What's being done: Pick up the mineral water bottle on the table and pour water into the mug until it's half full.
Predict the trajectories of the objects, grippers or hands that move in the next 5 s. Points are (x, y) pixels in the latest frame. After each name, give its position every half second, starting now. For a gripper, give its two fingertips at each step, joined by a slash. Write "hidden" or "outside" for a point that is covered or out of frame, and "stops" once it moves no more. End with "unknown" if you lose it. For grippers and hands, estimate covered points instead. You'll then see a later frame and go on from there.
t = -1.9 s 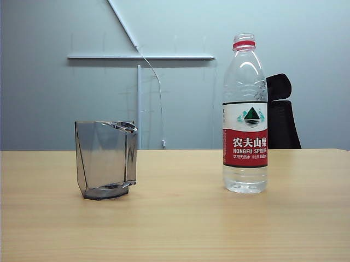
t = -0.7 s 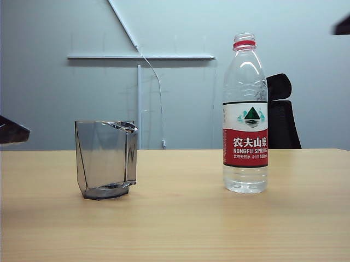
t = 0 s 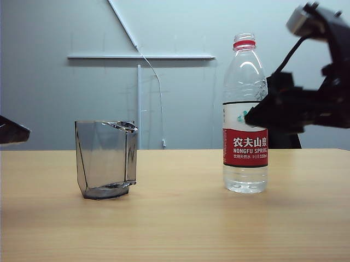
clear water bottle with red label: (245, 115) (245, 115) (245, 115) (245, 115) (244, 98) (219, 75) (186, 93) (173, 99) (175, 96) (177, 97) (183, 100)
robot's left gripper: (29, 135)/(29, 135) (29, 135)/(29, 135) (29, 135)/(29, 135) (29, 135)/(29, 135) (29, 124)/(29, 124) (6, 113)/(6, 113) outside outside (3, 99)/(3, 99) stops
robot's right gripper: (247, 120)/(288, 118) (229, 130)/(269, 130) (217, 121)/(255, 124) (221, 124)/(248, 126) (225, 122)/(246, 124) (206, 90)/(222, 83) (174, 106)/(182, 91) (177, 126)/(179, 105) (179, 114)/(177, 93) (181, 113)/(178, 94) (189, 113)/(185, 95)

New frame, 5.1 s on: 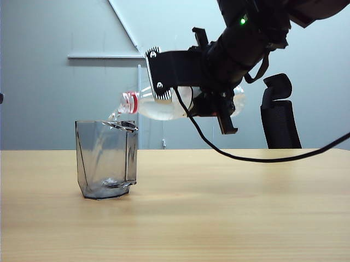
clear water bottle with red label: (184, 101) (182, 100) (184, 100) (184, 100) (180, 98) (177, 87) (191, 68) (220, 81) (256, 114) (258, 115) (252, 114)
robot's left gripper: (3, 99)/(3, 99) (3, 99)/(3, 99) (3, 99)/(3, 99) (3, 99)/(3, 99) (3, 99)/(3, 99) (3, 99)/(3, 99) (3, 99)/(3, 99) outside outside stops
robot's right gripper: (189, 116)/(185, 98) (187, 115)/(183, 98) (189, 115)/(184, 97) (189, 114)/(184, 96) (186, 115)/(182, 95) (179, 114)/(181, 93) (178, 74)/(195, 64) (203, 90)/(222, 91) (238, 121)/(258, 123) (235, 123)/(259, 127) (224, 130)/(258, 137)

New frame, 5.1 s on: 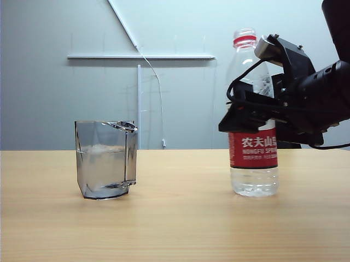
robot's right gripper: (219, 130)/(260, 138) (229, 124)/(271, 133) (246, 103)/(290, 116) (281, 41)/(324, 70) outside outside outside outside outside outside outside

